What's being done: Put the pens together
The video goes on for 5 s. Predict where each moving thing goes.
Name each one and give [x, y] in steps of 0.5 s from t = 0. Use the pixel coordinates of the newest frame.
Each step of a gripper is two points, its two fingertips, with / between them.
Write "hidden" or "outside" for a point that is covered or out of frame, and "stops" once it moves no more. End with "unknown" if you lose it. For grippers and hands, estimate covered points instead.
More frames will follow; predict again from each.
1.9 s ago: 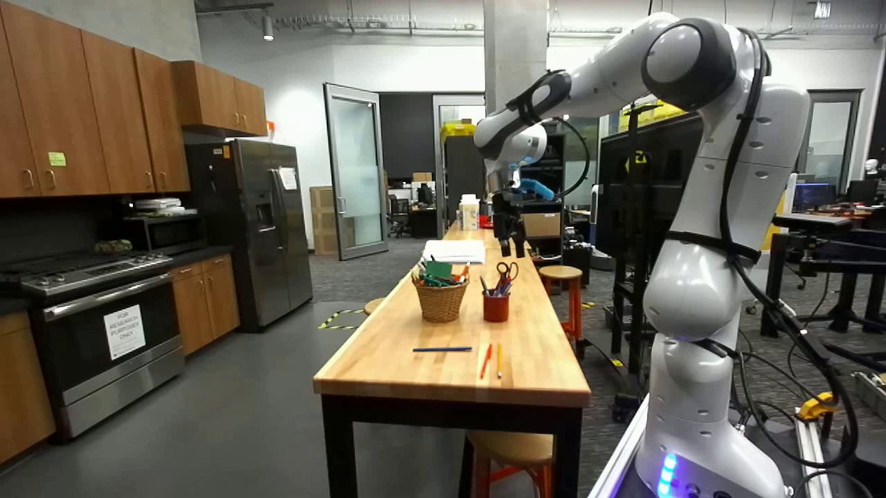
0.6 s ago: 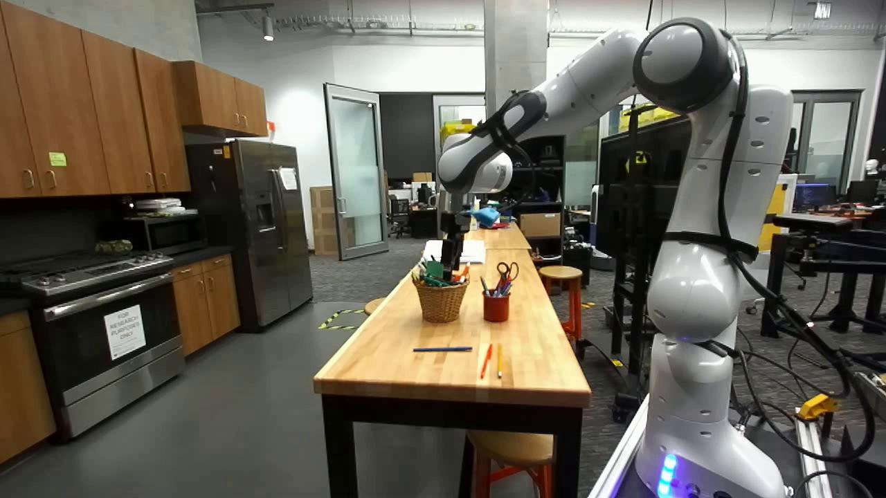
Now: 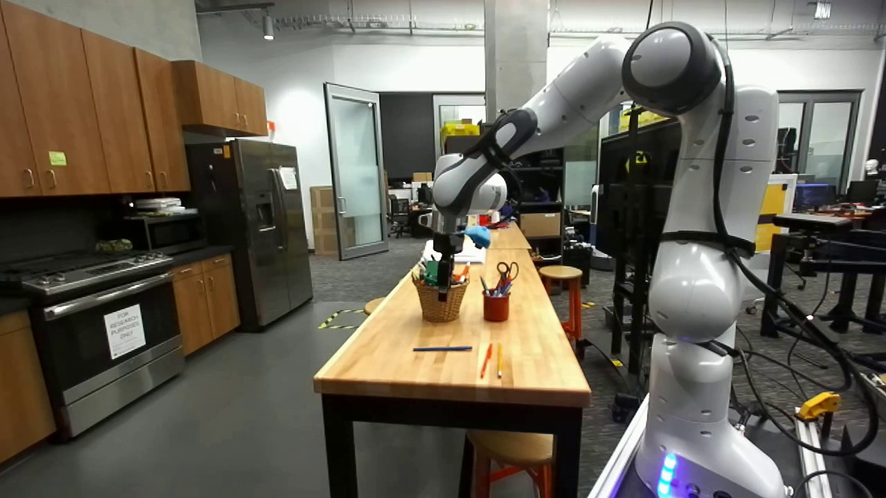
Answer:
gripper: [446, 290]/[443, 302] [445, 304]/[443, 318] [439, 316]/[438, 331] [436, 329]/[437, 345] [436, 337]/[438, 353] [439, 336]/[440, 352] [440, 338]/[441, 354] [442, 345]/[444, 358] [446, 351]/[446, 354] stops

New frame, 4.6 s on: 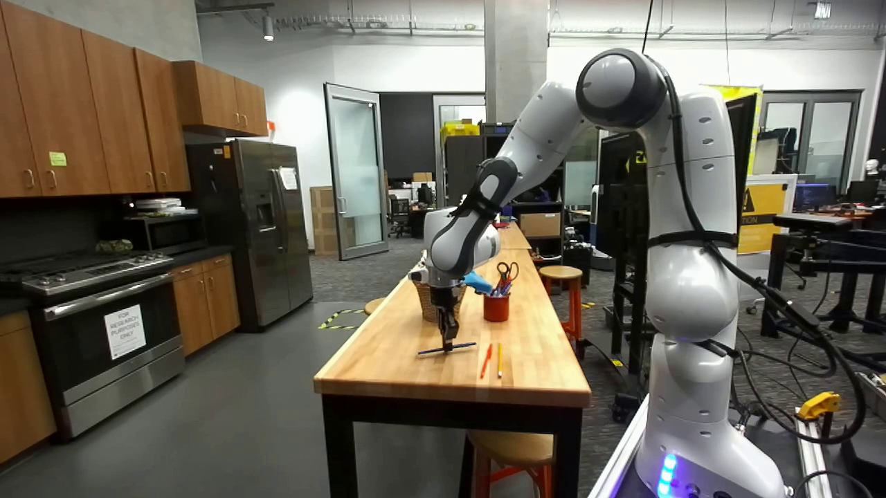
blue pen: [447, 349] [450, 349] [454, 351] [458, 353] [462, 355] [468, 357] [472, 358] [476, 358] [480, 359] [484, 359] [488, 361]
gripper: [447, 348]/[448, 350] [451, 348]/[453, 349] [455, 350]/[458, 351] [459, 353]/[462, 353] [463, 356]/[467, 356] [468, 358]/[471, 358] [474, 359]/[477, 359] [476, 360]/[479, 359] [482, 361]/[485, 360] [487, 362]/[490, 361] [488, 362]/[493, 361]

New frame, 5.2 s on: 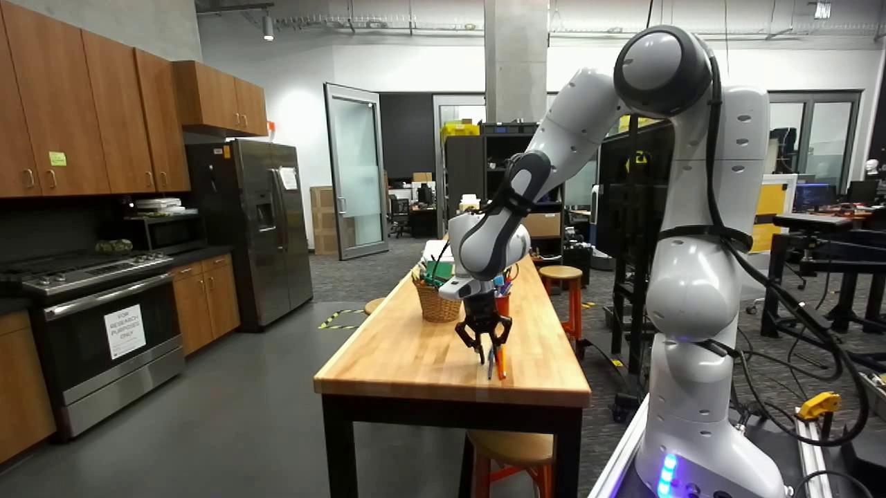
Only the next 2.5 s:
gripper: [484, 362]/[496, 360] [472, 352]/[502, 351] [463, 336]/[494, 342] [462, 328]/[482, 340] [469, 327]/[475, 341] [478, 327]/[470, 341]

